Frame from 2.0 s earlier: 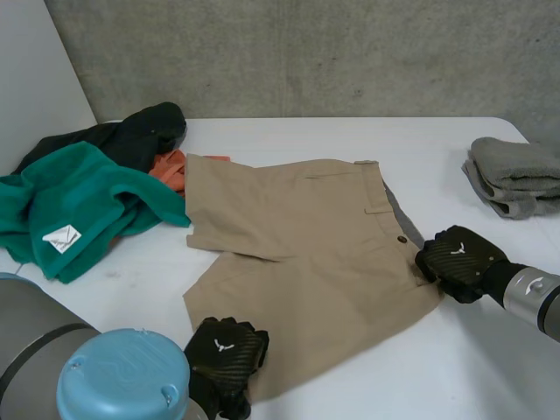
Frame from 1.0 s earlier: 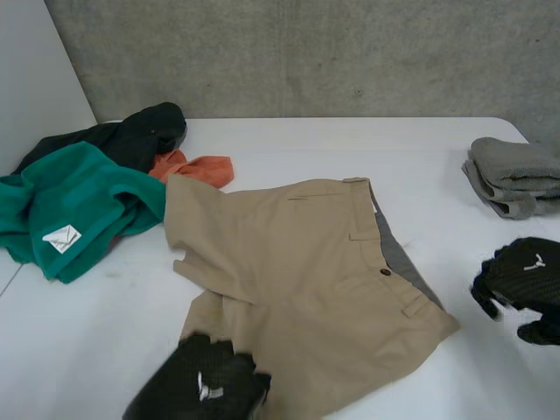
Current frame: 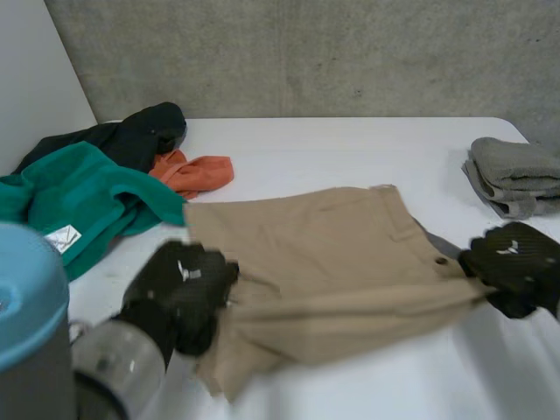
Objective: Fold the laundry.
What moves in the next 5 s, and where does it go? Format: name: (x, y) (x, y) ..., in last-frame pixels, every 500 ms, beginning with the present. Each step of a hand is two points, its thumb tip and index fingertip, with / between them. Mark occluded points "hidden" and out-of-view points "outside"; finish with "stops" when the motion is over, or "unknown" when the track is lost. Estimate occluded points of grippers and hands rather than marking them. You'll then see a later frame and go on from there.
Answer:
tan shorts: (319, 280) (332, 255) (342, 242) (347, 247) (352, 252) (354, 263) (354, 270) (344, 269) (346, 246) (360, 209) (453, 149)
left robot hand: (213, 320)/(235, 271) (223, 232)/(237, 196) (229, 184)/(239, 146) (228, 196)/(243, 136) (227, 208)/(246, 126) (278, 211)/(303, 123) (306, 268)/(326, 190) (328, 262)/(371, 178) (341, 232)/(405, 139) (336, 231)/(400, 135) (329, 214)/(391, 118)
right robot hand: (488, 296)/(466, 270) (448, 231)/(431, 208) (412, 193)/(397, 173) (381, 195)/(363, 175) (349, 196)/(329, 178) (370, 213)/(348, 155) (401, 260)/(374, 187) (393, 314)/(356, 238) (388, 289)/(355, 221) (395, 217)/(378, 173) (486, 143)/(485, 113)

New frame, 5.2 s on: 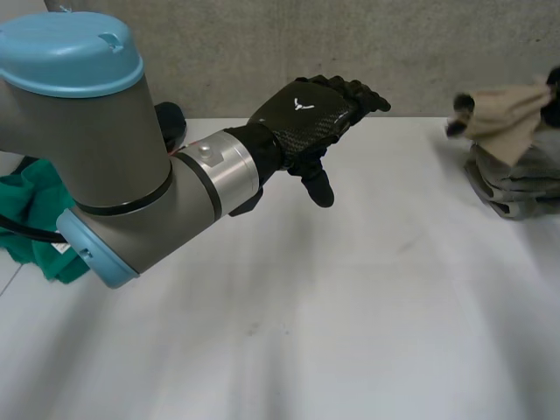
tan shorts: (511, 118) (521, 164) (525, 169) stops
green towel: (79, 208) (79, 208) (79, 208) (91, 197) (177, 167) (325, 234) (319, 234) (315, 230) (308, 222) (316, 247) (322, 267)
left robot hand: (326, 202)/(387, 108) (330, 211)/(390, 116) (258, 141)/(289, 32) (110, 168)/(114, 110) (203, 111)/(212, 62) (305, 212)/(326, 130) (174, 241)/(190, 194) (181, 208)/(194, 175) (171, 157)/(182, 131) (170, 208)/(182, 181) (169, 249)/(181, 222)
right robot hand: (545, 114)/(550, 86) outside outside (435, 243)/(397, 167) (447, 243)/(411, 164) (441, 250)/(408, 171) (352, 298)/(312, 232) (363, 257)/(336, 210) (401, 191)/(385, 162) (454, 196)/(431, 156) (490, 202)/(463, 158)

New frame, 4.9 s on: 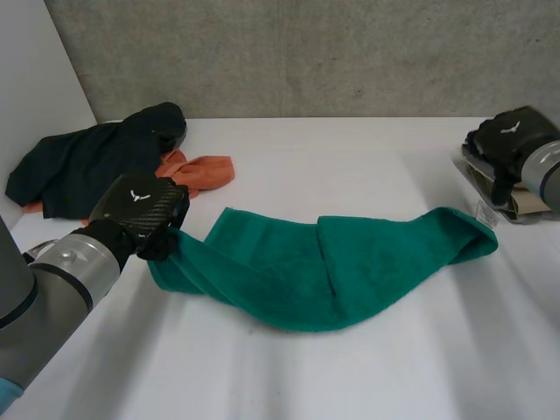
green towel: (322, 267) (322, 267) (346, 193) (312, 204) (298, 117) (285, 199) (292, 179) (305, 191) (297, 74) (284, 161) (289, 199)
left robot hand: (169, 248)/(182, 220) (168, 253)/(178, 228) (108, 187)/(117, 157) (142, 174)/(154, 150) (168, 162)/(179, 123) (211, 228)/(226, 142) (205, 197)/(212, 141) (161, 160)/(169, 136) outside (165, 179)/(172, 149) (147, 233)/(157, 201)
right robot hand: (497, 199)/(468, 150) (461, 210)/(444, 187) (527, 84)/(510, 59) (481, 116)/(461, 95) (457, 33)/(442, 13) (404, 63)/(387, 39) (428, 30)/(407, 18) (477, 115)/(458, 92) outside (453, 153)/(439, 127) (457, 199)/(446, 173)

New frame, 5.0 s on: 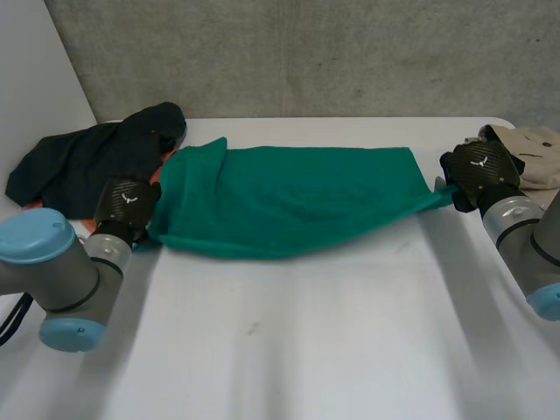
green towel: (289, 199) (289, 203) (289, 202) (289, 202) (289, 203) (290, 203) (292, 207) (306, 232) (324, 261) (325, 255) (323, 256)
left robot hand: (147, 233)/(157, 201) (150, 251)/(157, 217) (150, 249)/(158, 219) (149, 249)/(157, 223) (152, 258)/(161, 228) (157, 243)/(165, 215) (138, 242)/(148, 217) (140, 237)/(153, 214) (166, 223)/(182, 194) (182, 225)/(208, 167) (176, 250)/(202, 179)
right robot hand: (457, 199)/(446, 173) (455, 207)/(443, 181) (456, 206)/(444, 180) (457, 203)/(446, 178) (458, 203)/(445, 178) (458, 206)/(445, 180) (475, 221)/(459, 197) (492, 233)/(472, 208) (494, 235)/(471, 200) (479, 242)/(457, 185) (491, 282)/(470, 252)

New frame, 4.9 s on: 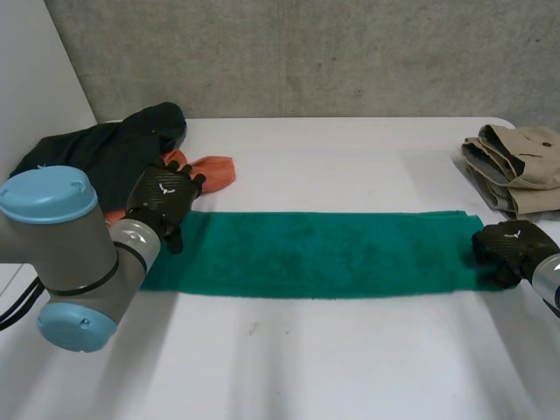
green towel: (324, 255) (320, 259) (317, 264) (313, 269) (300, 280) (296, 284) (296, 286) (293, 285) (286, 274) (350, 222) (528, 128)
left robot hand: (176, 249)/(201, 179) (178, 250)/(206, 177) (181, 251)/(210, 175) (183, 252)/(214, 172) (198, 235)/(223, 149) (244, 260)/(257, 174) (273, 306)/(285, 226) (296, 254)/(336, 169) (302, 231)/(353, 144) (297, 220)/(347, 130) (292, 199)/(341, 105)
right robot hand: (497, 280)/(477, 252) (466, 288)/(444, 254) (435, 296)/(410, 255) (404, 304)/(377, 257) (312, 326)/(261, 274) (322, 297)/(279, 223) (339, 314)/(303, 246) (334, 326)/(289, 256) (324, 307)/(289, 257) (383, 244)/(364, 213) (549, 152)/(544, 126)

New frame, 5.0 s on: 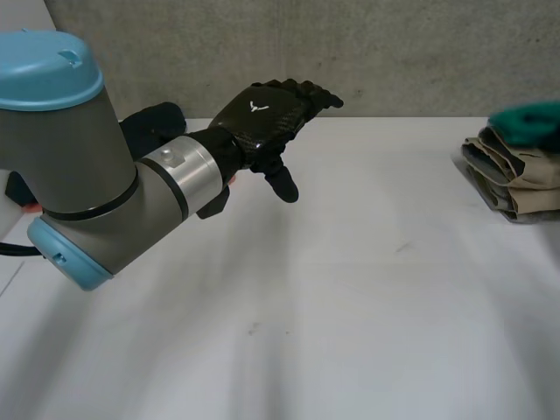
green towel: (536, 124) (538, 146) stops
dark shorts: (101, 163) (101, 163) (101, 163) (101, 161) (105, 156) (116, 158) (121, 159) (126, 132) (150, 97) (291, 196) (323, 275)
left robot hand: (291, 198)/(340, 104) (302, 204)/(350, 110) (278, 110)/(275, 15) (81, 138)/(92, 68) (108, 170)/(116, 138) (234, 97)/(248, 72) (190, 98)/(208, 53) (121, 71)/(136, 36) (101, 4)/(109, 0) outside (250, 242)/(277, 178)
right robot hand: (556, 149)/(551, 123) outside outside (414, 202)/(379, 123) (417, 258)/(380, 184) (435, 252)/(403, 175) (443, 246)/(416, 167) (442, 252)/(416, 175) (441, 258)/(415, 183) (459, 239)/(437, 159) (452, 273)/(427, 190)

